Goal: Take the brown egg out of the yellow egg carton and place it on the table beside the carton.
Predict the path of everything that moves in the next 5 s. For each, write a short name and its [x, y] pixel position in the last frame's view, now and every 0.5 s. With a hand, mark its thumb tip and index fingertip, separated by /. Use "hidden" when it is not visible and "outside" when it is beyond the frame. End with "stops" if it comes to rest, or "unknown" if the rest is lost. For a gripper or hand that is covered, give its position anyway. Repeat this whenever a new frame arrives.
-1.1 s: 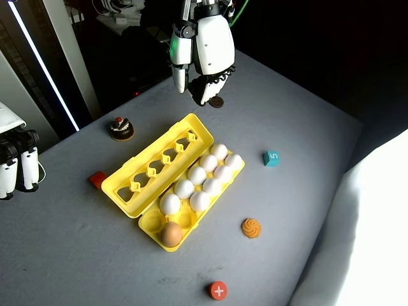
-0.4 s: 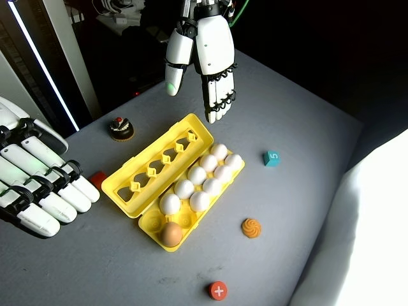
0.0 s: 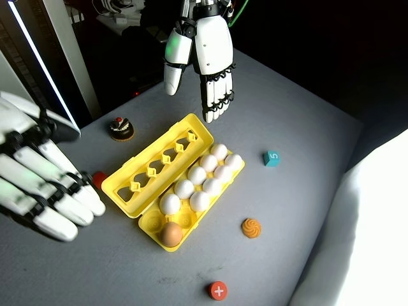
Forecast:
left hand: [77, 135]/[101, 211] [126, 161]/[168, 235] [143, 197]/[175, 244] [151, 217]/[180, 253] [157, 225]/[184, 247] [159, 228]/[182, 243] [160, 229]/[181, 240] [158, 232]/[181, 245] [122, 261]/[149, 277] [128, 256]/[152, 271] [129, 259]/[152, 274]

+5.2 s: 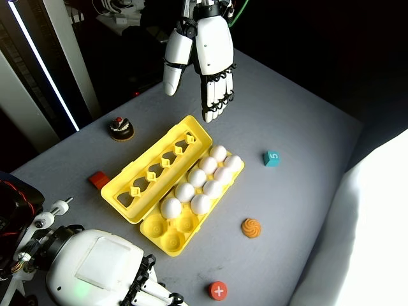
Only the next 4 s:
left hand: [130, 261]/[152, 275] [130, 260]/[152, 274] [130, 260]/[152, 274] [128, 258]/[152, 273] [120, 251]/[146, 275] [90, 234]/[115, 268] [67, 204]/[91, 254] [56, 168]/[71, 216] [50, 161]/[51, 183]

